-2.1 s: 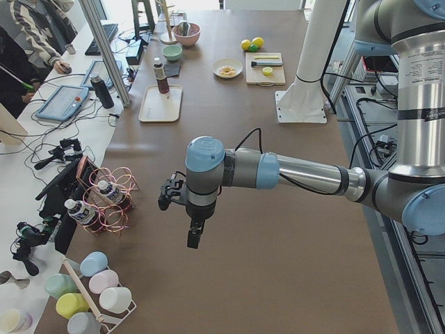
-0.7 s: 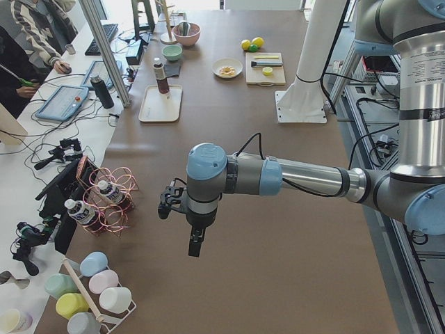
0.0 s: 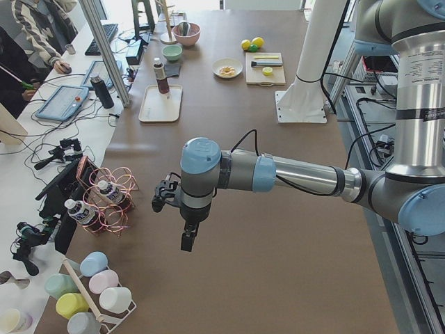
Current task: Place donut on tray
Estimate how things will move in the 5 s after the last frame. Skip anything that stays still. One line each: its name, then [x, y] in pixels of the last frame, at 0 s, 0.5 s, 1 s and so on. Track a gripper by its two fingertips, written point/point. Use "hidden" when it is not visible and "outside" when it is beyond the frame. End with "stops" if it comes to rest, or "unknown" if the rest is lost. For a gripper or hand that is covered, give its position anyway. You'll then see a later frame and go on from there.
white plate: [227, 68] [227, 68] [227, 68] [227, 68] [227, 68] [227, 68] [227, 68] [228, 68] [230, 69] [226, 62] [218, 72]
golden donut: [227, 70] [227, 70] [227, 70] [227, 70] [227, 70] [227, 70] [227, 70] [228, 70] [230, 71] [227, 65] [219, 74]
robot's left gripper: [188, 249]/[196, 223] [194, 255]/[203, 229] [196, 250]/[206, 225] [195, 248]/[205, 223] [194, 246]/[203, 220] [193, 246]/[203, 220] [192, 247]/[202, 221] [192, 246]/[202, 220] [193, 246]/[202, 221] [192, 245]/[202, 219] [186, 216]/[194, 191]
robot's right gripper: [222, 6]/outside [220, 14]/[220, 9] [220, 37]/[220, 32] [222, 56]/[222, 51] [226, 63]/[225, 58] [228, 63]/[227, 59] [229, 63]/[229, 61] [229, 63]/[229, 62] [229, 63]/[229, 62] [226, 57]/[225, 57] [216, 63]/[217, 63]

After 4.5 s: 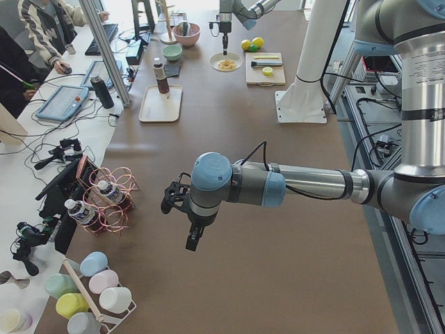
white plate: [226, 62] [218, 72] [214, 80] [216, 84] [219, 87] [221, 88] [221, 88] [221, 88] [219, 89] [217, 90] [215, 90]
golden donut: [227, 65] [219, 75] [215, 83] [218, 87] hidden hidden hidden hidden hidden hidden hidden
robot's left gripper: [192, 245]/[202, 219] [186, 215]/[194, 190] [177, 163]/[183, 142] [190, 124]/[193, 105] [205, 107]/[207, 90] [209, 104]/[210, 91] [210, 102]/[210, 94] [211, 102]/[211, 95] [211, 99]/[211, 98] [214, 101]/[214, 100] [213, 102]/[213, 102]
robot's right gripper: [225, 57]/[225, 57] [216, 64]/[216, 64] [216, 73]/[216, 73] [219, 78]/[219, 78] [220, 80]/[220, 80] [220, 80]/[220, 80] [221, 80]/[221, 80] [221, 80]/[221, 80] [220, 79]/[220, 79] [220, 79]/[220, 79] [213, 67]/[216, 65]

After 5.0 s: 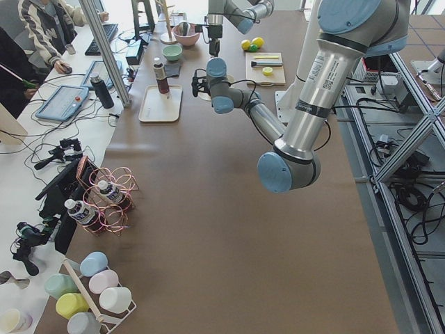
white plate: [215, 90] [204, 90] [193, 89] [178, 93] [163, 97] [157, 101] [157, 104] stops
golden donut: hidden hidden [193, 92] [179, 96] [163, 100] [157, 104] [158, 107] [159, 108] [160, 108] [160, 109] hidden
robot's left gripper: [213, 103]/[213, 102] [209, 103]/[209, 102] [194, 102]/[194, 101] [182, 102]/[181, 102] [165, 108]/[165, 107] [161, 112]/[161, 111] [162, 114]/[161, 114] [162, 114]/[161, 114] [164, 116]/[162, 110] [159, 122]/[158, 107] [152, 138]/[152, 122]
robot's right gripper: [213, 65]/[216, 63] [209, 47]/[214, 47] [210, 41]/[214, 39] [218, 32]/[220, 28] [225, 20]/[225, 14] [228, 15]/[228, 9] [228, 15]/[228, 9] [228, 15]/[228, 9] [228, 15]/[228, 9] [228, 14]/[228, 8] [227, 11]/[227, 4]

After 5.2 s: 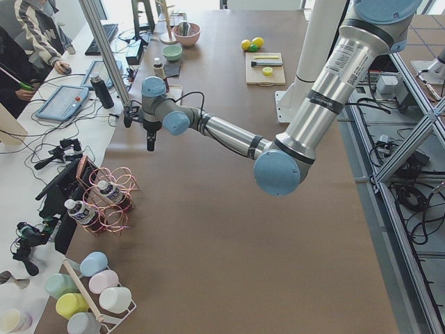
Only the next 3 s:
robot's left gripper: [151, 150]/[152, 133] [144, 195]/[150, 177] [156, 245]/[164, 222] [159, 257]/[166, 231] [157, 258]/[164, 231] [158, 249]/[166, 223] [158, 247]/[167, 222]

